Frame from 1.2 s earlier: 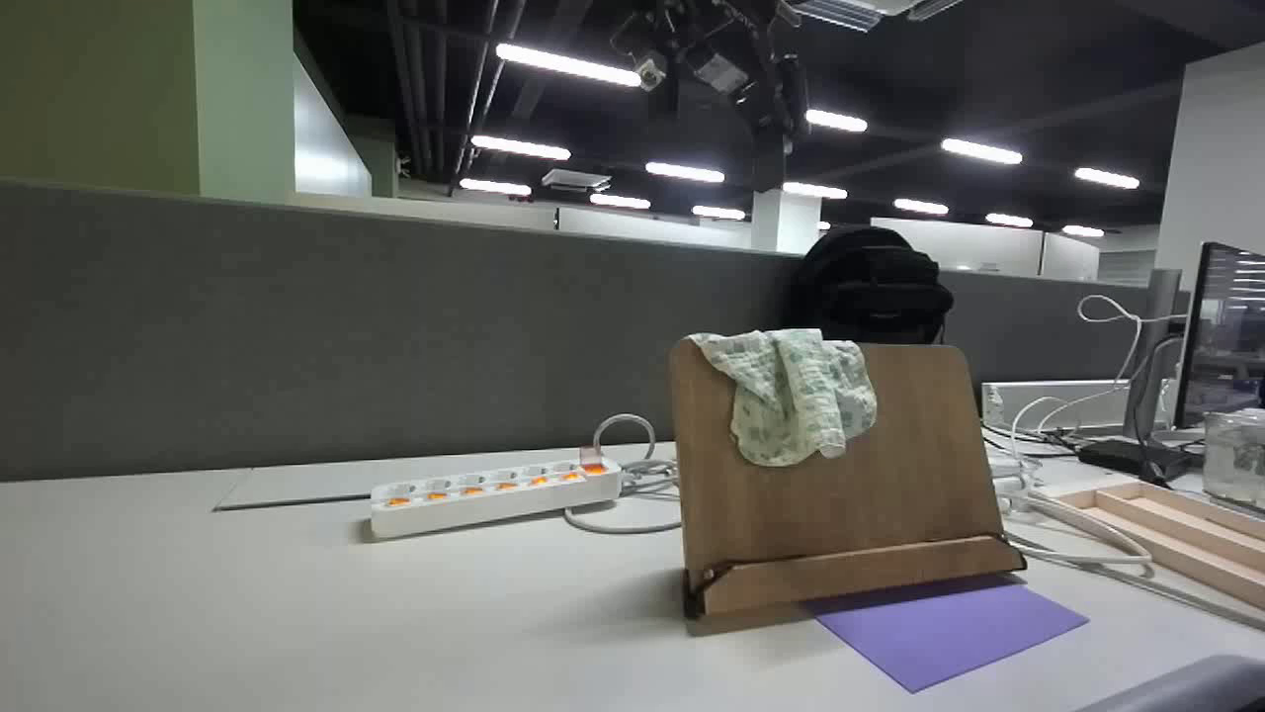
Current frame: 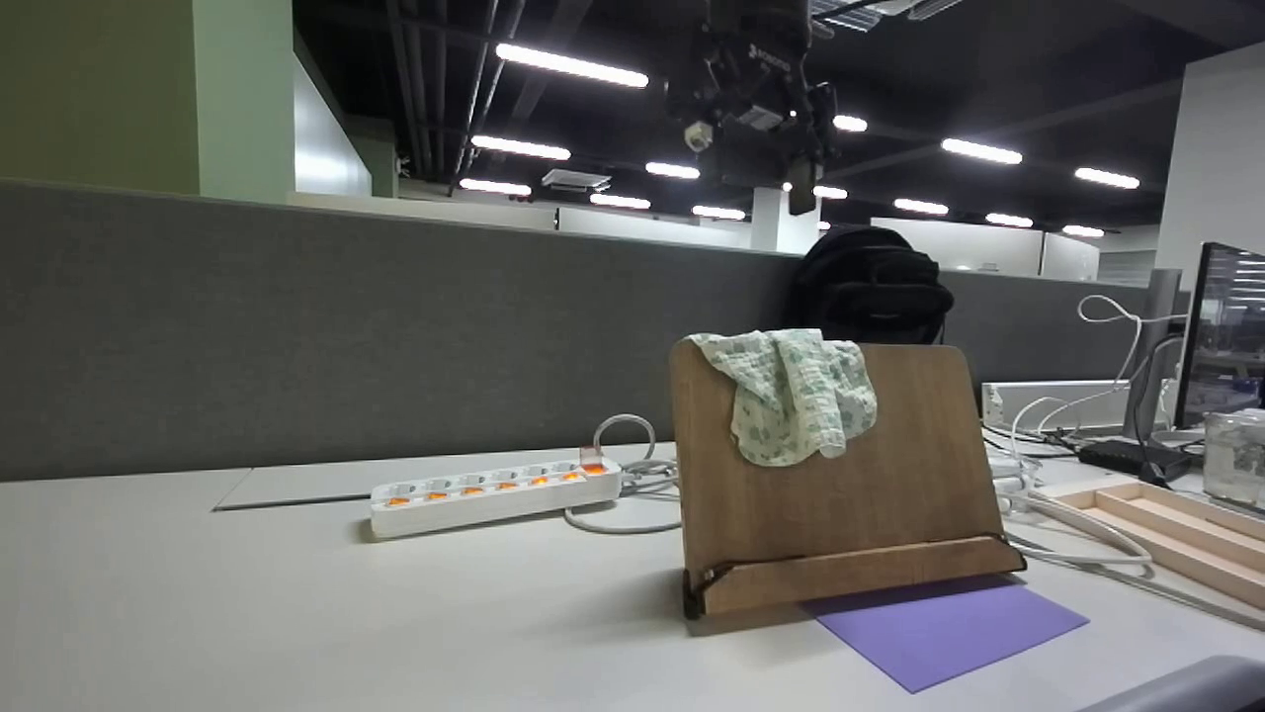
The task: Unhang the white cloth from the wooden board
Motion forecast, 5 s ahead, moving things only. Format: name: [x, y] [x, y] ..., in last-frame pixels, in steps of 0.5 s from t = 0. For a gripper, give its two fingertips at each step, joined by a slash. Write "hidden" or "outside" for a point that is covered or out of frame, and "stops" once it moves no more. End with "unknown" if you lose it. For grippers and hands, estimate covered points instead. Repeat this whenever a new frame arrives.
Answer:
white cloth with green pattern: [791, 394] [791, 394] [791, 394] [791, 394] [791, 394] [784, 396] [759, 400] [690, 387] [596, 401] [515, 492] [482, 574]
black robot gripper: [698, 140]/[800, 204] [766, 212]/[851, 221] [784, 244]/[867, 251] [798, 282]/[874, 286] [792, 323]/[857, 320] [783, 349]/[825, 343] [766, 351]/[779, 343] [711, 310]/[721, 305] [611, 307]/[621, 303] [530, 399]/[540, 393] [496, 481]/[511, 472]

